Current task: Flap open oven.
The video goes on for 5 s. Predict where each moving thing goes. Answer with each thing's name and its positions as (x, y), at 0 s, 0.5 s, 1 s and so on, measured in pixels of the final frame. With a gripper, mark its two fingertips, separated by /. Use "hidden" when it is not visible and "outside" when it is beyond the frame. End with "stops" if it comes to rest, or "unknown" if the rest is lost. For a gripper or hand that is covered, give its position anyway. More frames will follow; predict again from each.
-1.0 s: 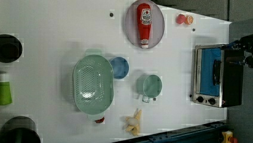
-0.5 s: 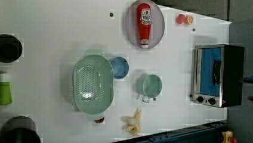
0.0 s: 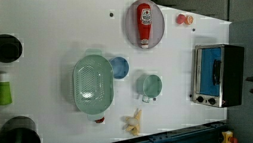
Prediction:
blue oven door with black handle: (210, 72) (210, 72) (210, 72) (210, 72) (210, 72) (210, 72) (209, 72) (207, 72) (205, 72) (198, 71) (190, 71)
robot gripper: (245, 80)/(247, 79) (233, 87)/(232, 84) (238, 80)/(238, 78) (235, 75)/(235, 74) (226, 74)/(226, 73) (217, 74)/(217, 72) (213, 74)/(213, 72) (208, 72)/(208, 70) (203, 71)/(203, 69) (191, 71)/(191, 69) (179, 72)/(179, 70)

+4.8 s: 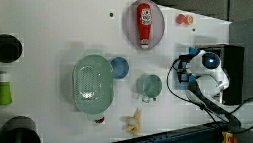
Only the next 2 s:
robot gripper: (180, 72)/(180, 70) (178, 71)/(178, 69) (177, 68)/(177, 65) (185, 63)/(184, 59) (196, 62)/(193, 59)

